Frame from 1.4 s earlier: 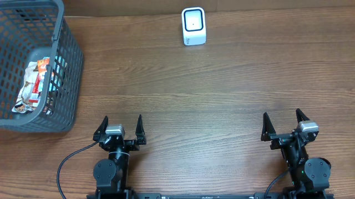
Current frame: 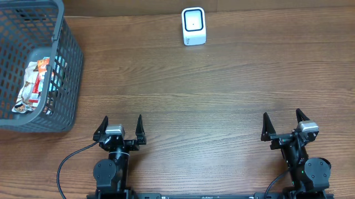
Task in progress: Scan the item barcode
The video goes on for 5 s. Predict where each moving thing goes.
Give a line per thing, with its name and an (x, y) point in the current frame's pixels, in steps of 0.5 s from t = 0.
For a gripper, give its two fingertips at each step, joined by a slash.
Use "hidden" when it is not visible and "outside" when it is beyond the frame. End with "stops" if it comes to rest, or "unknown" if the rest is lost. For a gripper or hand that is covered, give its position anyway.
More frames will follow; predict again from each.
robot's left gripper: (111, 116)/(140, 116) (111, 116)/(140, 116) (111, 116)/(140, 116) (111, 116)/(140, 116) (111, 116)/(140, 116) (113, 117)/(141, 118) (111, 128)/(141, 129) (114, 120)/(144, 121) (115, 96)/(144, 94) (82, 83)/(111, 72) (22, 66)/(49, 47)

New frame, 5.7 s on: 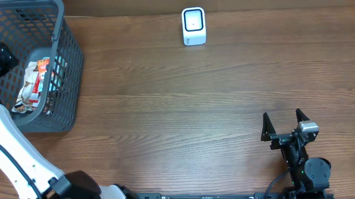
teal and orange snack packet: (49, 74) (49, 74) (49, 74) (49, 74) (48, 73) (38, 61) (7, 27) (38, 22) (126, 34) (191, 62) (229, 90)
robot's left gripper: outside/(4, 49) (3, 73)/(31, 63) (37, 73)/(61, 69) (42, 78)/(66, 74) (52, 82)/(66, 79) (40, 73)/(55, 70) outside/(15, 35) (46, 36)/(67, 32) (125, 47)/(144, 50) (183, 72)/(198, 80) (218, 97)/(230, 107)

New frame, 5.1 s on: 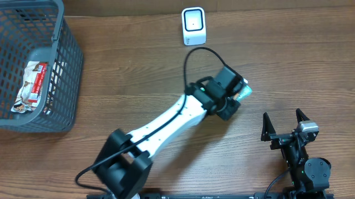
teal and orange snack packet: (235, 95) (236, 100) (236, 103) stops
robot's left gripper: (222, 99)/(234, 109) (226, 103)/(238, 112) (224, 104)/(243, 117) (226, 97)/(249, 113) (220, 87)/(245, 103) (160, 58)/(189, 64) (12, 39)/(51, 28) outside/(11, 63) (4, 87)/(33, 77) (31, 98)/(55, 90) (37, 97)/(54, 92)

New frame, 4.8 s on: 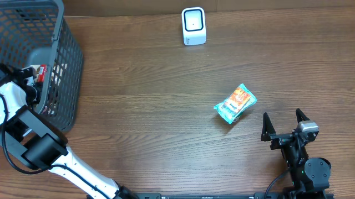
red stick packet: (38, 85) (34, 84) (31, 85) (26, 87) (26, 87) hidden hidden hidden hidden hidden hidden
robot's left gripper: (34, 98)/(57, 91) (41, 94)/(49, 92) (21, 80)/(29, 78) outside/(14, 61) (18, 87)/(45, 80) (25, 89)/(51, 84) (39, 89)/(46, 88) (27, 88)/(52, 83) (19, 82)/(45, 78) (21, 78)/(47, 75) (32, 79)/(55, 76)

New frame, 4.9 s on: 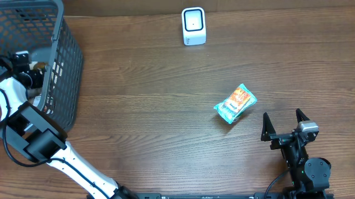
white and brown snack pouch: (38, 87) (47, 76) (50, 77) (50, 77) (49, 76) (53, 76) (54, 76) stops
robot's left gripper: (27, 78)/(50, 75) (43, 64)/(67, 62) (15, 71)/(40, 66) (25, 83)/(39, 79) (32, 82)/(38, 81) (30, 83)/(46, 78) (30, 82)/(45, 77) (22, 76)/(38, 71) (27, 84)/(37, 80) (31, 81)/(31, 81) (42, 57)/(42, 57)

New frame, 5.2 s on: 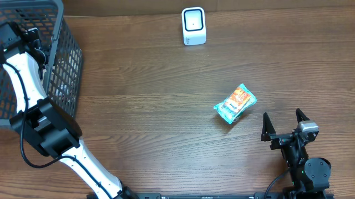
red stick packet: hidden (34, 79) (34, 79) (35, 79) (37, 79) (37, 79) (34, 78) (33, 62) (32, 63) (33, 70) (33, 70)
white and brown snack pouch: (56, 76) (56, 76) (56, 76) (56, 76) (56, 76) (56, 76) (54, 76) (53, 68) (50, 72) (50, 78) (50, 78)
robot's left gripper: (44, 61)/(55, 58) (12, 82)/(29, 73) (32, 80)/(41, 76) (37, 76)/(37, 76) (24, 69)/(29, 67) (39, 88)/(44, 85) (42, 87)/(42, 87) (43, 72)/(43, 72) (11, 42)/(11, 42) (13, 45)/(19, 41) (26, 72)/(50, 64)

